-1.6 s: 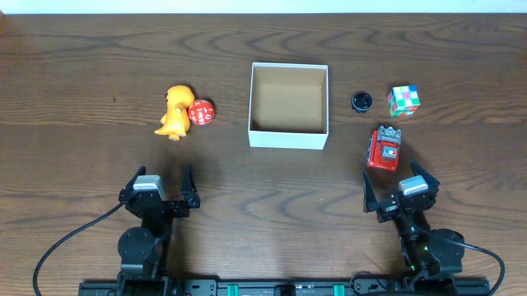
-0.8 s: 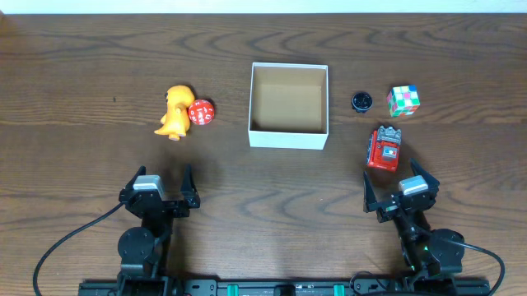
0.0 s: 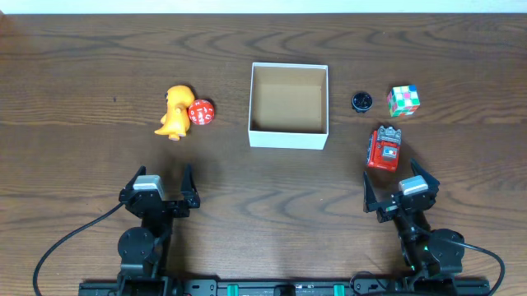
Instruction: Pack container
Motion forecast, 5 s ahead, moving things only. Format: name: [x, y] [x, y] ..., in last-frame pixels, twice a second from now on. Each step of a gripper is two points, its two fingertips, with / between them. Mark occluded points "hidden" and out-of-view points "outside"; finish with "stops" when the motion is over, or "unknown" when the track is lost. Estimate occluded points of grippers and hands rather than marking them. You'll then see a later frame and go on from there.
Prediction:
right gripper: [365, 172]/[412, 160] [365, 172]/[412, 160] [365, 172]/[412, 160] [365, 172]/[412, 160] [365, 172]/[412, 160] [373, 168]/[424, 156] [396, 151]/[458, 138] [392, 118]/[456, 114] [379, 104]/[438, 104] [370, 107]/[423, 111] [349, 110]/[378, 106]

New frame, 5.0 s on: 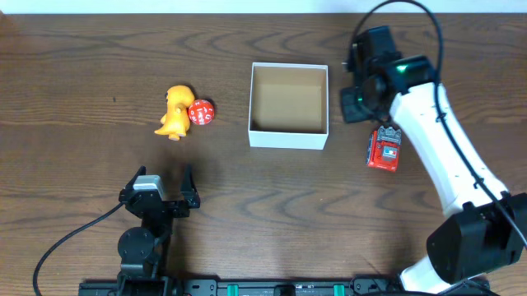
white cardboard box: [288, 105] [288, 105] [288, 105] [288, 105] [288, 105] [288, 105] [290, 109] [291, 116] [291, 122] stops
right gripper: [348, 110]/[375, 105] [318, 111]/[339, 103] [294, 113]/[310, 104] [288, 122]/[303, 114] [287, 125]/[302, 117] [289, 133]/[303, 124] [288, 138]/[302, 129] [289, 143]/[302, 132] [292, 149]/[305, 138] [299, 145]/[312, 135] [320, 121]/[337, 115]

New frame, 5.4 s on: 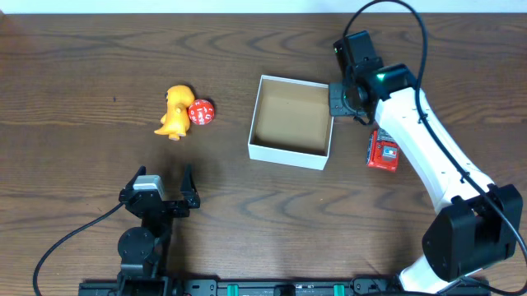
right gripper: [334, 104]/[352, 104] [334, 101]/[351, 103] [333, 98]/[350, 102] [332, 95]/[348, 102] [328, 95]/[344, 101] [324, 91]/[341, 95] [355, 104]/[390, 108] [392, 129]/[450, 130] [376, 146]/[427, 146] [369, 145]/[411, 148] [371, 142]/[400, 146]

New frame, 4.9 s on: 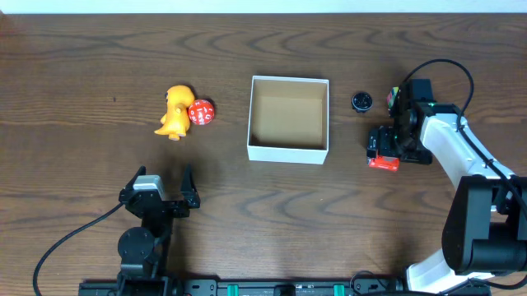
red toy fire truck: [385, 149] [384, 132] [383, 115] [351, 93] [297, 96] [299, 104] [300, 111] [303, 117] [305, 124] [308, 129] [307, 131]
right gripper: [371, 146]/[400, 149] [371, 130]/[400, 133] [371, 114]/[400, 117] [342, 94]/[371, 97] [289, 102]/[318, 102] [287, 108]/[317, 109] [285, 115]/[316, 116] [286, 120]/[318, 122] [288, 127]/[320, 128] [291, 131]/[323, 132] [285, 132]/[326, 133]

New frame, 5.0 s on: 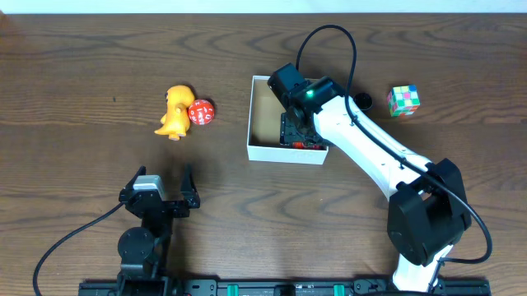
multicolored puzzle cube: [403, 100] [403, 100] [403, 100] [403, 100] [403, 100] [403, 100] [403, 102] [403, 95] [372, 77] [317, 74] [302, 84]
right gripper: [285, 132]/[326, 133] [283, 123]/[325, 124] [340, 91]/[382, 94] [396, 60]/[440, 64] [383, 78]/[425, 78] [385, 90]/[425, 90] [389, 96]/[422, 96] [390, 88]/[418, 88] [359, 73]/[387, 71] [304, 75]/[332, 69] [288, 84]/[317, 80]

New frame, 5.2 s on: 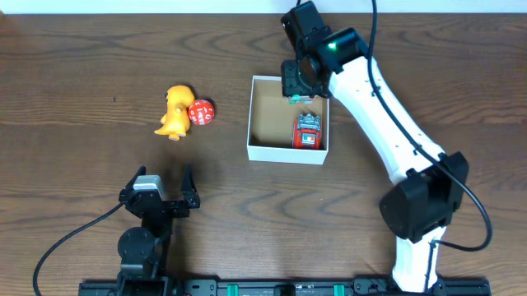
multicolored puzzle cube: [301, 88] [306, 97] [308, 98] [309, 96] [311, 103] [315, 103] stops
right gripper: [287, 85]/[316, 83] [289, 93]/[320, 92] [291, 93]/[322, 94] [291, 91]/[323, 92] [294, 98]/[325, 100] [290, 98]/[331, 101] [289, 88]/[332, 91] [313, 74]/[359, 76] [336, 77]/[381, 78] [346, 91]/[388, 92] [354, 103]/[393, 103]

